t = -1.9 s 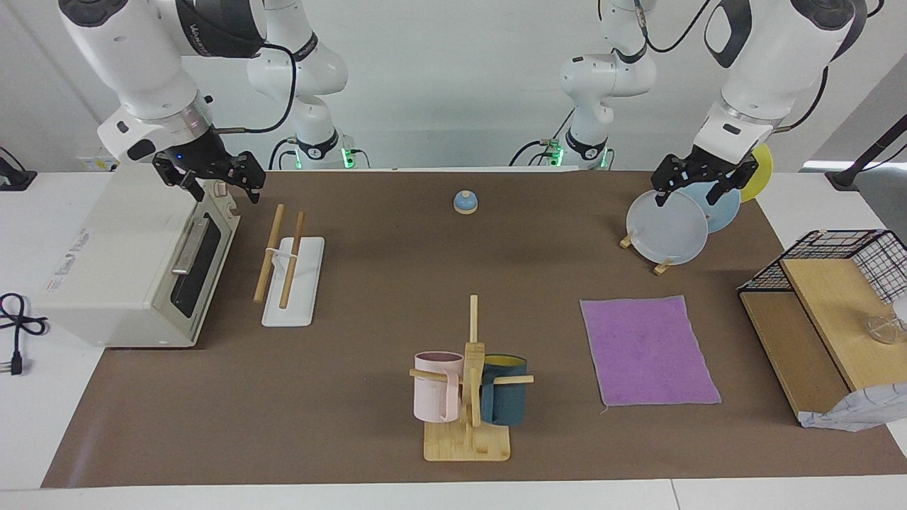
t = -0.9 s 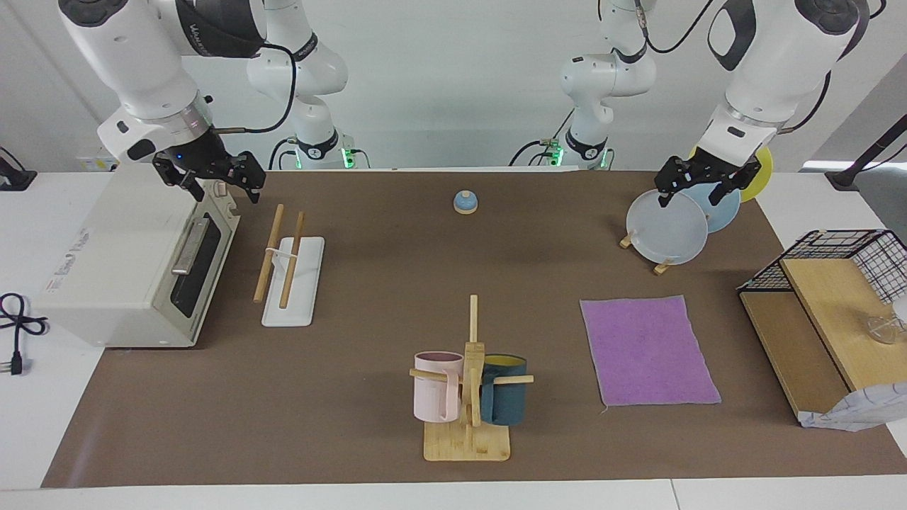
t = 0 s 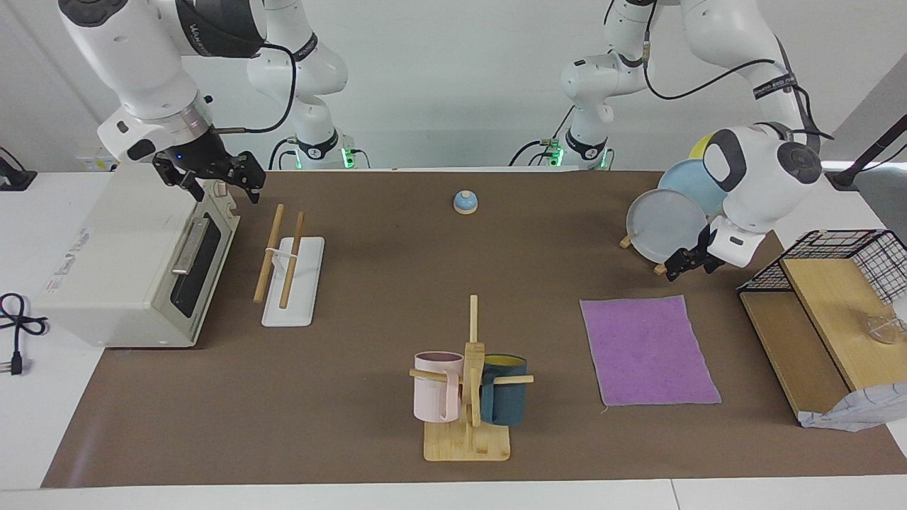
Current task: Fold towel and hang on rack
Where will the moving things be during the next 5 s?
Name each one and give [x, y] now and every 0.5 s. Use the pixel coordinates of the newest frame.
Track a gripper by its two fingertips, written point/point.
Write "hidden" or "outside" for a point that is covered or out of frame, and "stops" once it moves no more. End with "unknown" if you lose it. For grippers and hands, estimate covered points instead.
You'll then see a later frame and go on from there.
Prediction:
purple and grey towel: [649, 350] [649, 350] [649, 350] [649, 350] [649, 350] [649, 350] [629, 349] [615, 347] stops
robot's left gripper: [672, 280]/[706, 272] [671, 307]/[701, 298] [669, 310]/[693, 302] [671, 310]/[688, 304] [676, 308]/[680, 307] [674, 309]/[675, 309] [638, 299]/[639, 299] [582, 297]/[583, 297] [582, 293]/[602, 295] [608, 295]/[646, 296] [606, 305]/[639, 307]

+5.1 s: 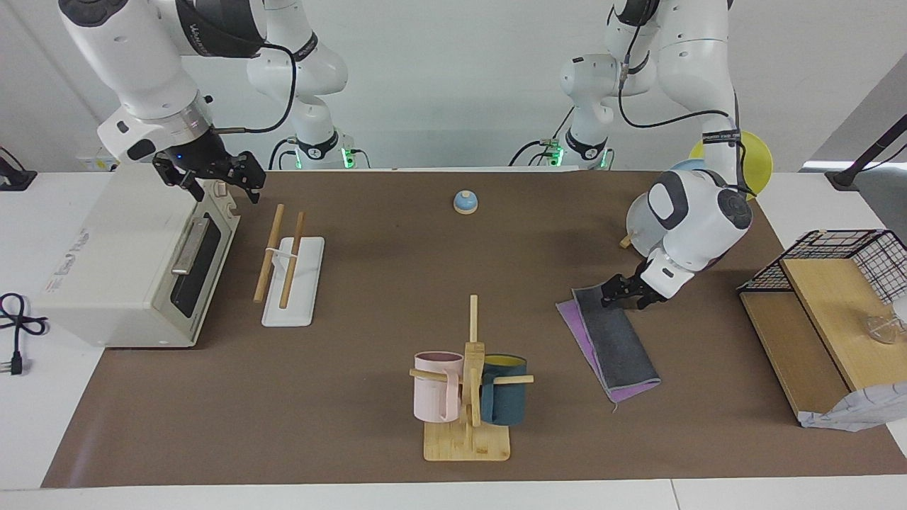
purple and grey towel: [611, 344] [611, 344] [611, 344] [611, 344] [609, 343] [613, 328] [594, 286] [556, 259] [519, 246] [501, 245] [503, 245]
robot's left gripper: [605, 307]/[638, 309] [603, 310]/[631, 312] [605, 312]/[627, 313] [608, 314]/[616, 314] [611, 314]/[612, 314] [618, 302]/[619, 302] [599, 276]/[599, 275] [564, 244]/[564, 243] [526, 231]/[526, 230] [513, 228]/[513, 227] [514, 229]/[513, 228]
robot's right gripper: [203, 197]/[254, 199] [218, 198]/[270, 198] [250, 196]/[298, 195] [321, 213]/[362, 213] [385, 217]/[418, 224] [407, 217]/[429, 230] [427, 217]/[432, 240] [470, 214]/[472, 238] [485, 207]/[484, 231] [493, 208]/[494, 233] [492, 215]/[495, 236]

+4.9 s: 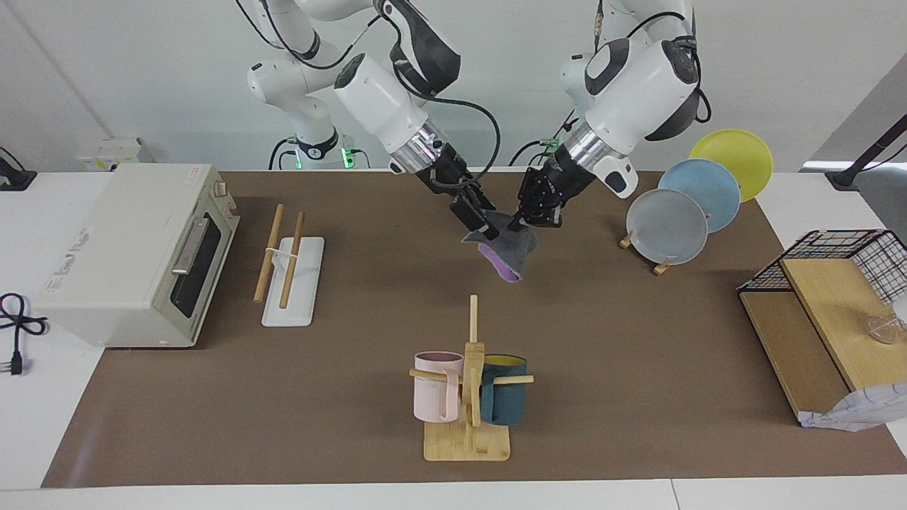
purple and grey towel: [503, 245] [503, 245] [503, 246] [471, 246] [376, 259] [321, 261] [281, 259] [275, 259] [276, 258] stops
robot's left gripper: [514, 229]/[513, 228] [514, 229]/[514, 228] [514, 230]/[513, 228] [531, 246]/[524, 216] [598, 258]/[598, 232] [639, 259]/[658, 242] [679, 242]/[720, 232] [673, 225]/[719, 222] [674, 218]/[720, 215] [678, 211]/[724, 208] [678, 211]/[724, 208]
robot's right gripper: [492, 213]/[494, 236] [496, 226]/[497, 232] [497, 229]/[497, 229] [471, 227]/[472, 227] [371, 234]/[372, 234] [285, 239]/[286, 239] [250, 240]/[251, 240] [237, 242]/[238, 242] stops

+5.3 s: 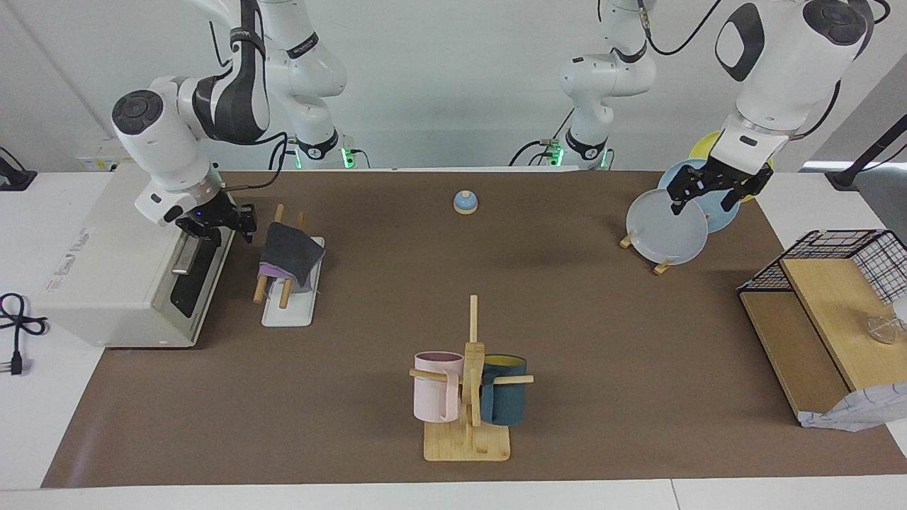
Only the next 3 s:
robot's right gripper: [219, 242]/[249, 239] [208, 199]/[260, 193] [213, 199]/[265, 196] [196, 196]/[251, 195] stops

